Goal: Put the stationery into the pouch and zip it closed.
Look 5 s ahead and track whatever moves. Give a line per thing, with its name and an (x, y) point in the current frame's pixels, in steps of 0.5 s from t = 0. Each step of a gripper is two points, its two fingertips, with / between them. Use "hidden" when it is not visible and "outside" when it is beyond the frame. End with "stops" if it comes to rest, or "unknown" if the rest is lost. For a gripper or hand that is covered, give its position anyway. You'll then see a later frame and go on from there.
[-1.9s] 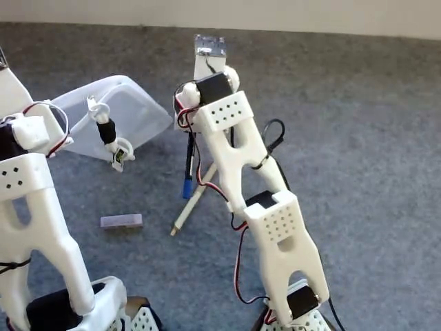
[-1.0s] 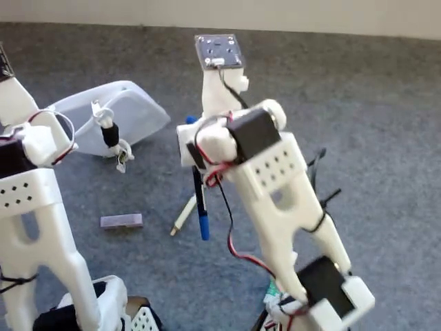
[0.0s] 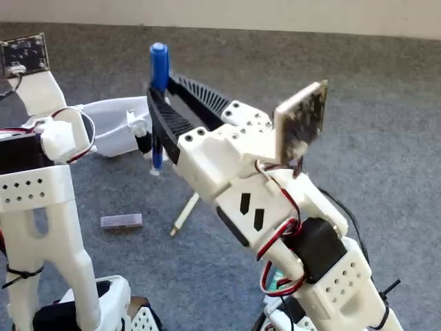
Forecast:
blue and black marker: (158, 108) (147, 78) (130, 70) (126, 77) hidden hidden hidden hidden hidden hidden hidden
left gripper: (80, 131)/(75, 125) (81, 131)/(76, 125) (82, 132)/(77, 126) (83, 132)/(78, 126) (80, 132)/(76, 126) (80, 132)/(75, 126) (70, 132)/(65, 126) stops
right gripper: (150, 88)/(168, 79) (142, 64)/(165, 54) (125, 57)/(145, 47) (119, 64)/(137, 53) (121, 67)/(145, 50) (166, 71)/(190, 58) (213, 94)/(235, 97) (213, 139)/(234, 141) (197, 168)/(218, 173) (199, 170)/(217, 177) (201, 173)/(217, 181)

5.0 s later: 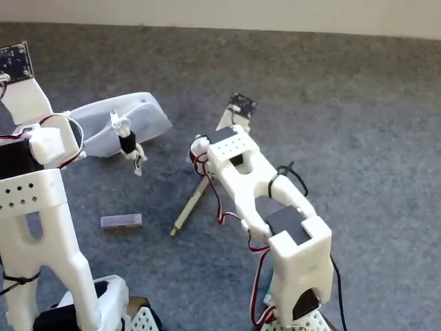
cream pen: (196, 195) (194, 194) (193, 187) (193, 184) (193, 182) (194, 175) (194, 161) (195, 148) (181, 126) (132, 117) (133, 91)
left gripper: (68, 134)/(63, 128) (68, 134)/(63, 128) (68, 134)/(63, 128) (68, 134)/(63, 128) (68, 134)/(63, 128) (69, 134)/(64, 128) (70, 134)/(65, 128) (72, 134)/(67, 128) (79, 134)/(74, 128) stops
right gripper: (201, 173)/(217, 181) (203, 171)/(212, 176) (202, 162)/(211, 167) (204, 151)/(214, 156) (207, 140)/(218, 145) (209, 128)/(221, 134) (211, 117)/(225, 122) (214, 105)/(228, 110) (196, 97)/(218, 95) (135, 85)/(154, 81) (138, 64)/(157, 59)

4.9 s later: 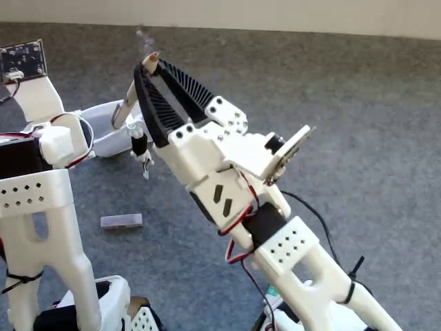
translucent zip pouch: (121, 126) (121, 126) (123, 128) (123, 128) (115, 126) stops
left gripper: (79, 134)/(74, 128) (80, 134)/(75, 128) (81, 136)/(76, 129) (81, 136)/(76, 130) (68, 135)/(63, 129) (64, 135)/(59, 129) stops
right gripper: (139, 65)/(158, 60) (136, 61)/(154, 57) (117, 82)/(134, 69) (113, 85)/(132, 68) (143, 76)/(164, 59) (206, 92)/(228, 84) (245, 137)/(267, 134) (258, 191)/(280, 190) (275, 232)/(296, 234) (276, 252)/(297, 256) (276, 256)/(297, 261)

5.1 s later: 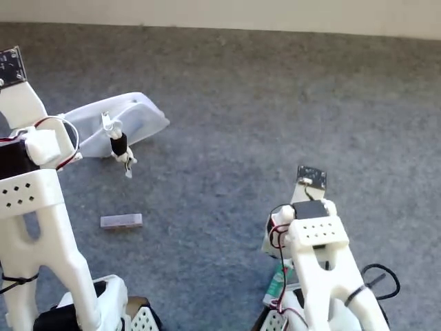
green and white glue stick: (280, 279) (276, 283) (271, 257) (262, 232) (251, 230) (252, 228) (241, 218) (213, 194) (184, 170) (180, 167) (183, 177)
right gripper: (276, 257)/(297, 261) (273, 268)/(290, 274) (269, 241)/(284, 246) (258, 217)/(273, 220) (245, 215)/(260, 216) (246, 214)/(261, 216) (235, 203)/(251, 206) (206, 179)/(222, 180) (176, 154)/(192, 154) (172, 151)/(189, 151) (173, 160)/(191, 159)

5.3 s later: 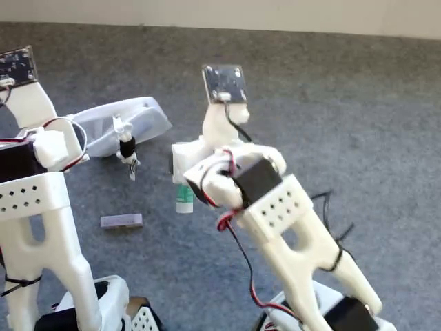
translucent zip pouch: (116, 127) (121, 130) (126, 132) (131, 135) (131, 135) (134, 137) (141, 146) (141, 146) (141, 146) (142, 146) (144, 148)
green and white glue stick: (185, 181) (183, 175) (181, 170) (180, 165) (183, 164) (184, 161) (196, 150) (172, 136) (152, 125) (148, 129) (140, 142)
left gripper: (72, 137)/(68, 130) (80, 138)/(75, 131) (88, 139)/(83, 133) (95, 140)/(91, 134) (96, 140)/(91, 134) (99, 141)/(94, 134) (105, 150)/(102, 143) stops
right gripper: (174, 160)/(193, 159) (174, 154)/(193, 153) (173, 148)/(194, 147) (173, 141)/(194, 141) (178, 141)/(200, 141) (180, 139)/(203, 138) (195, 130)/(223, 130) (171, 119)/(197, 119) (150, 110)/(175, 109) (144, 113)/(168, 112) (135, 131)/(157, 123)

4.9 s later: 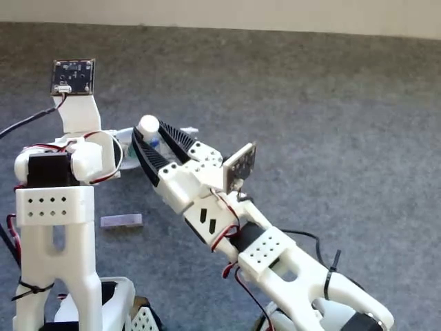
translucent zip pouch: (143, 148) (146, 149) (143, 150) (125, 149) (93, 144) (62, 140) stops
green and white glue stick: (141, 139) (137, 149) (130, 149) (113, 149) (82, 149) (52, 150) stops
purple rectangular case: (121, 221) (121, 221) (121, 221) (121, 221) (121, 221) (121, 221) (121, 221) (121, 220) (121, 220) (125, 213) (139, 223)
left gripper: (107, 152)/(104, 146) (110, 152)/(107, 146) (107, 151)/(104, 145) (89, 151)/(85, 145) (59, 153)/(55, 147) (30, 156)/(24, 150) stops
right gripper: (134, 128)/(158, 122) (138, 140)/(156, 125) (147, 150)/(167, 134) (154, 169)/(174, 153) (143, 192)/(162, 176) (132, 215)/(150, 199) (125, 223)/(141, 210) (125, 228)/(136, 212) (126, 228)/(136, 214) (127, 222)/(135, 212) (140, 231)/(147, 221)

